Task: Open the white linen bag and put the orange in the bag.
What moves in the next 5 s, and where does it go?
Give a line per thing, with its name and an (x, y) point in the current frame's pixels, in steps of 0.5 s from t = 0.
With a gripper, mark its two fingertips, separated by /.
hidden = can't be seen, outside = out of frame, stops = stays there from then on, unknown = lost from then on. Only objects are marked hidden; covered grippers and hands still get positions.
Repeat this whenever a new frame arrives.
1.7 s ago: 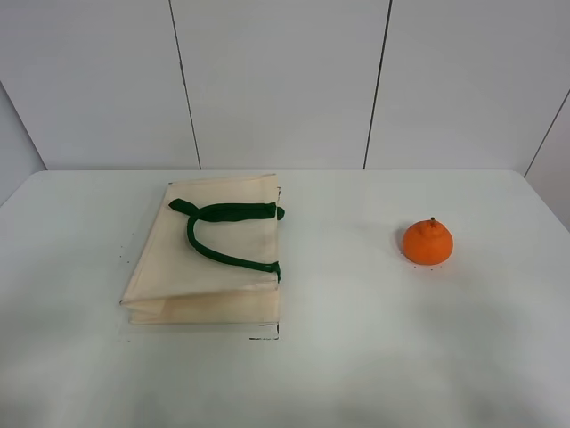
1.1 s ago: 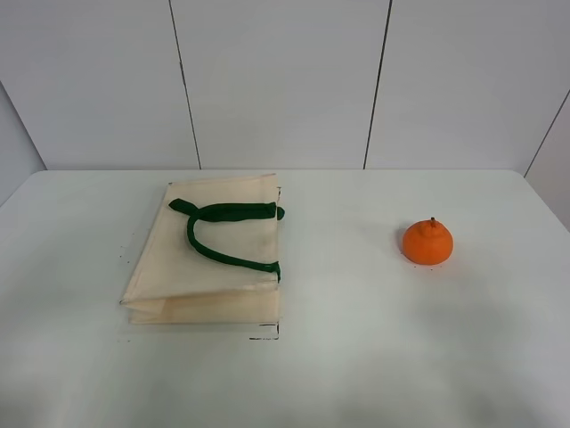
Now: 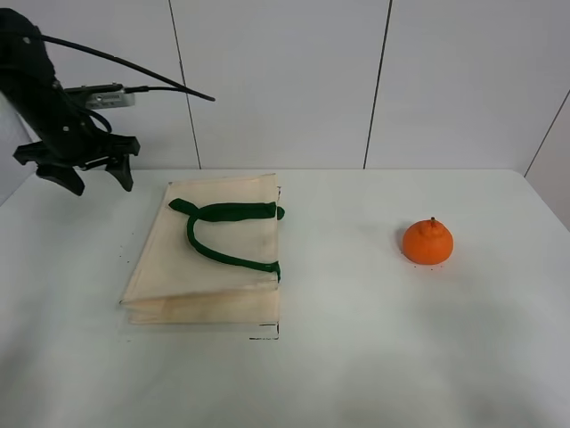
white linen bag with green handles: (210, 251) (210, 251) (210, 251) (210, 250) (210, 245) (212, 237) (214, 229) stops
orange: (427, 243) (427, 243) (427, 243) (427, 243) (427, 243) (427, 243) (427, 243) (427, 243) (427, 243) (427, 243) (418, 217)
left gripper: (80, 194)/(129, 190) (141, 225)/(187, 221) (178, 242)/(207, 240) (189, 233)/(197, 233) (182, 180)/(189, 179) (175, 120)/(183, 120) (169, 64)/(178, 66) stops
right gripper: outside outside outside outside outside outside outside (445, 215)/(509, 211) (413, 221)/(467, 218) (404, 238)/(455, 234) (402, 218)/(443, 212)

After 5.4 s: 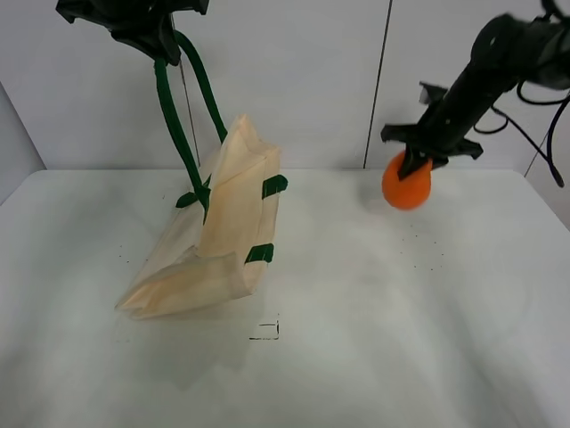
orange: (406, 181) (315, 146) (247, 182) (232, 209) (219, 227) (200, 242) stops
right gripper: (400, 178)/(427, 171) (308, 145)/(339, 137) (240, 180)/(269, 175) (219, 196)/(256, 198) (241, 196)/(290, 196) (325, 191)/(377, 180) (397, 178)/(450, 177) (424, 182)/(483, 184) outside outside outside

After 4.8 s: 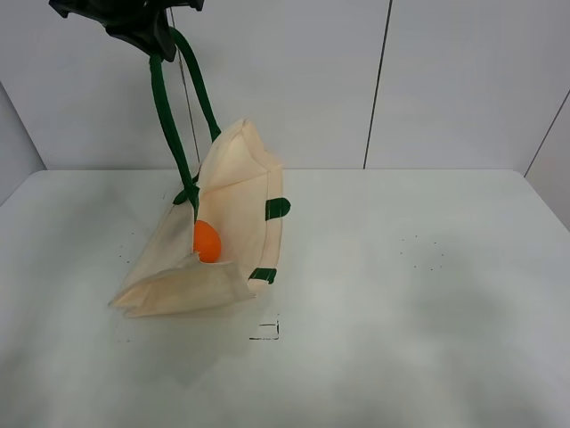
white linen bag with green handles: (213, 231) (213, 231) (213, 245) stops
left gripper: (163, 59)/(172, 61) (166, 64)/(175, 66) (203, 146)/(211, 149) (176, 166)/(193, 167) (137, 173)/(166, 173) (99, 180)/(138, 178) (27, 250)/(83, 248) outside outside outside outside

